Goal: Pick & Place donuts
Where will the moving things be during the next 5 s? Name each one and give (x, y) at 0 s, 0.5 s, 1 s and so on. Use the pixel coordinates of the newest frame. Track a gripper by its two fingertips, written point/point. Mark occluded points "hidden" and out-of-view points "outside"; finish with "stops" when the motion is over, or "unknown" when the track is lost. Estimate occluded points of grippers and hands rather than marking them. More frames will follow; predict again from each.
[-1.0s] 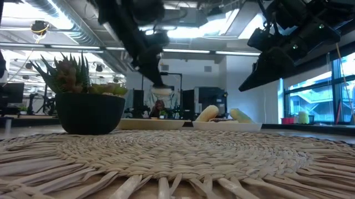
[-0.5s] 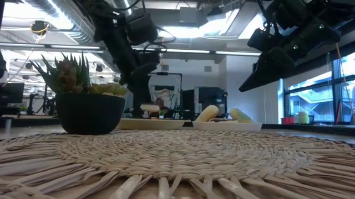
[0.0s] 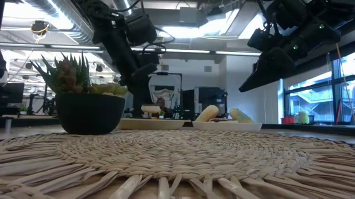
small chocolate-topped donut: (151, 108) (151, 116) (151, 116) (149, 115) (148, 115) (151, 114) (150, 118) stops
robot's left gripper: (151, 103)/(151, 103) (150, 113)/(150, 113) (150, 112)/(150, 112) (149, 110)/(149, 110) (148, 110)/(148, 110) (150, 109)/(151, 110) (148, 109)/(151, 110) (147, 105)/(150, 106) (153, 58)/(154, 55) (118, 48)/(116, 42) (108, 54)/(107, 48)
robot's right gripper: (241, 90)/(240, 91) (241, 90)/(240, 91) (241, 90)/(240, 90) (241, 90)/(240, 91) (241, 90)/(240, 90) (241, 90)/(240, 91) (241, 90)/(240, 90) (241, 90)/(240, 90) (239, 89)/(239, 89) (258, 74)/(255, 79) (268, 59)/(265, 66)

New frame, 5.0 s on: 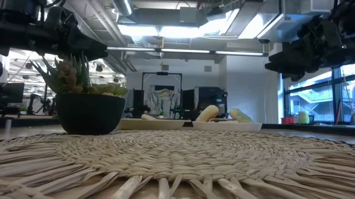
robot's left gripper: (108, 54)/(107, 48) (106, 53)/(106, 48) (99, 46)/(98, 41) (100, 50)/(99, 45) (100, 57)/(99, 54) stops
robot's right gripper: (268, 59)/(265, 66) (279, 45)/(273, 53) (279, 49)/(274, 57) stops

